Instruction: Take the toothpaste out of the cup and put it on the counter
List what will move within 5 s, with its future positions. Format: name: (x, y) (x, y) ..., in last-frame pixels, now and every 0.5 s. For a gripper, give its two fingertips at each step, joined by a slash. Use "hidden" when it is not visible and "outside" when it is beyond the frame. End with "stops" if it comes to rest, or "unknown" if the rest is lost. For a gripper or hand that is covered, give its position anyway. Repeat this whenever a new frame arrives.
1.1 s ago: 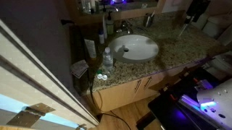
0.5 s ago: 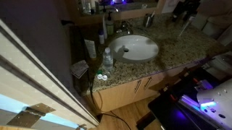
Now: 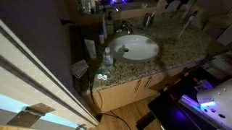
white toothpaste tube: (150, 18) (150, 18) (150, 18) (150, 18) (150, 18) (151, 18) (152, 11) (154, 4) (162, 10) (171, 16) (178, 21)
black robot gripper: (166, 9)/(178, 10) (161, 9)/(172, 11) (156, 10)/(166, 12) (153, 12)/(163, 14) (151, 14)/(160, 16) (152, 16)/(157, 16) (152, 10)/(156, 11) (152, 4)/(155, 6) (161, 9)/(164, 11) (171, 15)/(173, 16) (179, 19)/(182, 20)

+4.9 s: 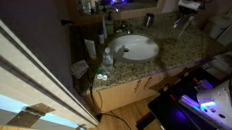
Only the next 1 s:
black robot gripper: (179, 20)/(181, 21) (179, 11)/(184, 14) (179, 2)/(187, 6)

